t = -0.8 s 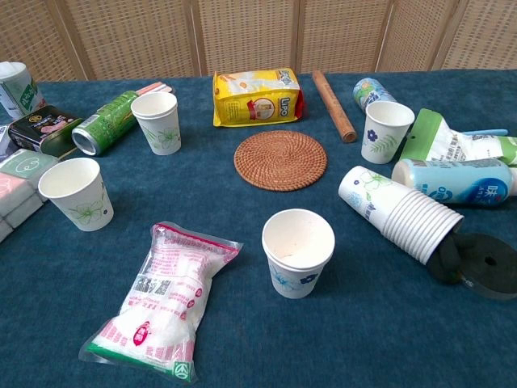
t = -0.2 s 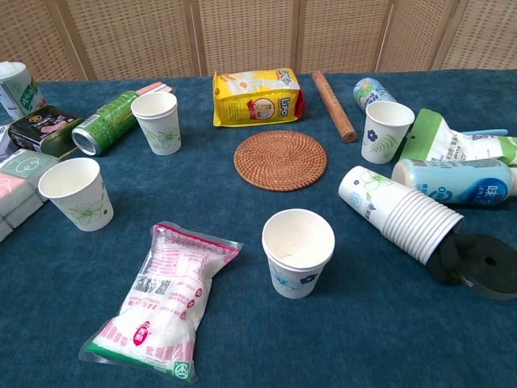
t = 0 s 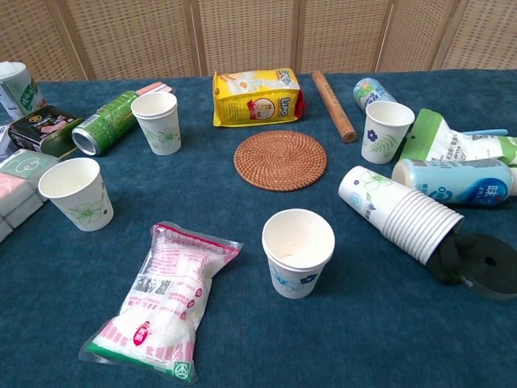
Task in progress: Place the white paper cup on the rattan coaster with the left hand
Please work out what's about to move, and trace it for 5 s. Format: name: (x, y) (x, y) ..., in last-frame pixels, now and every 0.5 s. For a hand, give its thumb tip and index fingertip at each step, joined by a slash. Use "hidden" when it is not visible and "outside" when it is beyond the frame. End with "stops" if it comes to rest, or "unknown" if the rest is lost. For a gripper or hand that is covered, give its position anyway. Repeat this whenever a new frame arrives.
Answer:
white paper cup with green flower print: (78, 195) (78, 195) (78, 195) (78, 196) (77, 195) (78, 175) (130, 116) (195, 98) (248, 111) (280, 125) (287, 130)
left robot hand: outside outside (30, 203)/(57, 134) (49, 211)/(80, 149) (64, 215)/(97, 161) (70, 188)/(97, 142) (121, 123)/(140, 77) (189, 102)/(203, 59) (246, 115)/(259, 76) (280, 129)/(292, 91) (286, 134)/(303, 92)

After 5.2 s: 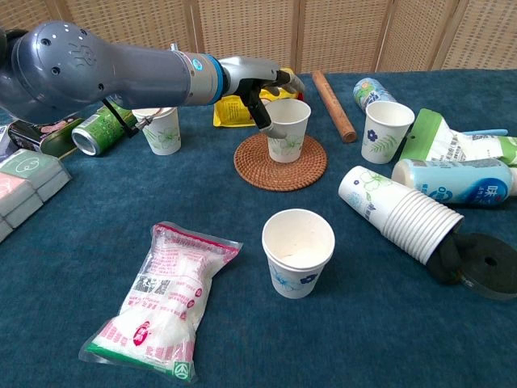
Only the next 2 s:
left robot hand: (285, 135)/(304, 90) (275, 114)/(292, 65) (222, 66)/(243, 3) outside outside

